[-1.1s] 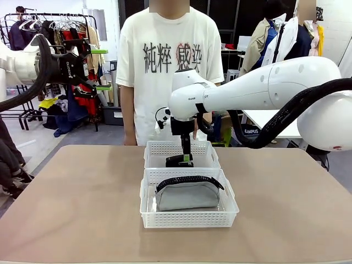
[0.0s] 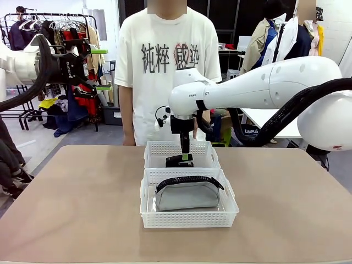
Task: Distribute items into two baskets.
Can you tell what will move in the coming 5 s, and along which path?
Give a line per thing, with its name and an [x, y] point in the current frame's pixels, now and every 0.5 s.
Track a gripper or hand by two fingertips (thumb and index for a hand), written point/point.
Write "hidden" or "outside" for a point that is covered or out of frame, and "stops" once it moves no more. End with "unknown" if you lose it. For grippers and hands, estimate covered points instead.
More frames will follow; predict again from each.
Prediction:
hand on the left: [134, 152]/[129, 160] [134, 152]/[129, 160] [134, 152]/[129, 160] [134, 152]/[129, 160] [134, 152]/[129, 160] [134, 152]/[129, 160] [137, 151]/[132, 158] [141, 149]/[137, 157] [146, 148]/[141, 156] stops
hand on the right: [195, 138]/[200, 134] [195, 136]/[199, 130] [199, 141]/[203, 139] [203, 145]/[207, 147] [207, 149]/[211, 156] [207, 149]/[211, 156] [210, 149]/[213, 156] [213, 149]/[216, 157] [216, 150]/[220, 157] [219, 150]/[223, 158] [219, 151]/[223, 158]
robot's right gripper: [184, 149]/[185, 159] [191, 143]/[187, 149] [198, 121]/[185, 116] [210, 105]/[197, 93] [211, 106]/[198, 94] [214, 101]/[203, 85] [233, 77]/[229, 50] [247, 67]/[247, 38] [248, 69]/[250, 41] [247, 76]/[248, 49] [247, 77]/[248, 50]

